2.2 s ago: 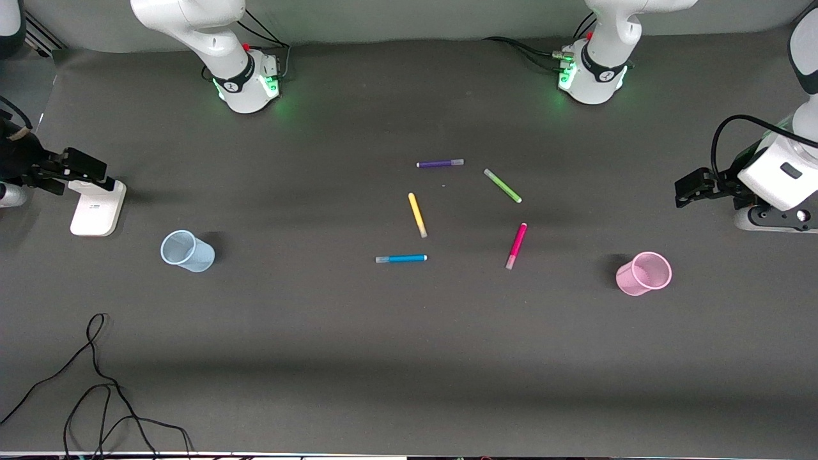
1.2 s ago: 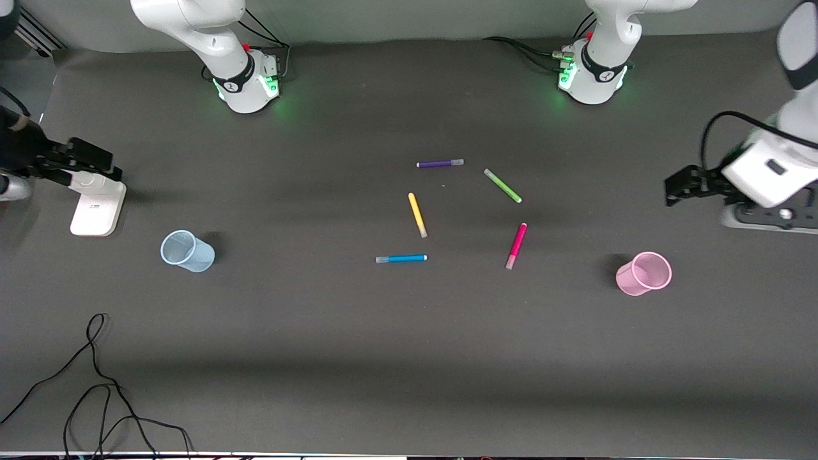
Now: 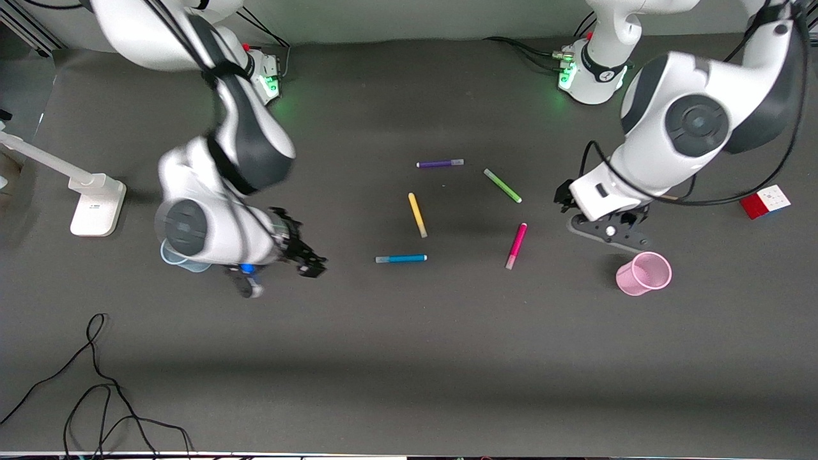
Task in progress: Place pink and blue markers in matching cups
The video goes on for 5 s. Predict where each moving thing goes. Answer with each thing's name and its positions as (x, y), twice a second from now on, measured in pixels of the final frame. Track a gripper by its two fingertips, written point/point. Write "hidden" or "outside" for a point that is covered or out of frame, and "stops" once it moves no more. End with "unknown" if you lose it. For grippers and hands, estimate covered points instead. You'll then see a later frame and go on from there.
blue marker: (401, 258) (401, 258) (401, 258) (401, 258) (402, 254) (395, 256) (357, 256) (278, 232) (182, 223) (148, 231) hidden
pink marker: (516, 245) (516, 245) (516, 245) (516, 245) (517, 246) (519, 249) (551, 257) (623, 263) (687, 252) (678, 249) (663, 252)
robot's left gripper: (565, 208)/(608, 222) (531, 231)/(567, 245) (518, 236)/(550, 249) (511, 227)/(541, 240) (510, 228)/(532, 236) (517, 232)/(523, 234) (531, 243)/(538, 245) (629, 243)/(637, 243) (678, 232)/(686, 231) (674, 230)/(682, 230) (659, 237)/(666, 237)
robot's right gripper: (297, 227)/(320, 260) (352, 241)/(360, 275) (376, 242)/(378, 274) (383, 240)/(385, 270) (388, 246)/(389, 260) (384, 254)/(385, 261) (351, 263)/(352, 271) (252, 234)/(257, 242) (158, 233)/(164, 241) (112, 248)/(117, 256) (121, 266)/(126, 274)

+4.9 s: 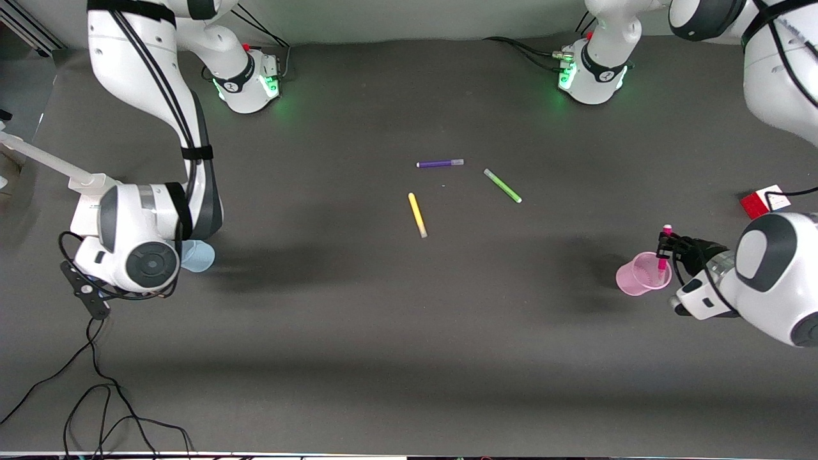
pink marker: (665, 252) (656, 252) (650, 255) (644, 267) stops
robot's left gripper: (663, 236)/(670, 236) (656, 238)/(663, 238) (650, 238)/(657, 238) (645, 242)/(673, 244) (696, 237)/(744, 243) (706, 219)/(760, 226) (687, 191)/(741, 198) (687, 187)/(741, 194) stops
robot's right gripper: (119, 265)/(124, 273) (128, 265)/(132, 273) (136, 261)/(140, 269) (136, 256)/(144, 274) (122, 246)/(141, 279) (52, 214)/(86, 248) (29, 177)/(69, 199) (18, 166)/(58, 178) (39, 175)/(83, 183) (75, 177)/(120, 184) (79, 161)/(121, 157)

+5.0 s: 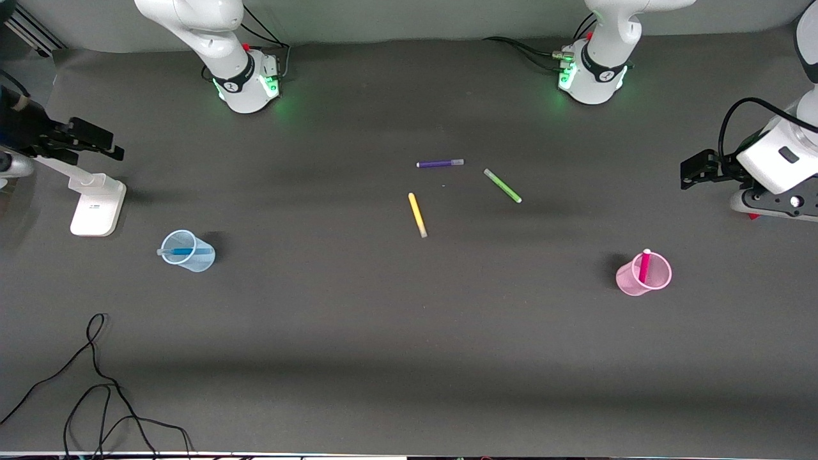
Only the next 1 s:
robot's right gripper: (81, 161)/(123, 157) (76, 185)/(121, 179) (77, 193)/(125, 190)

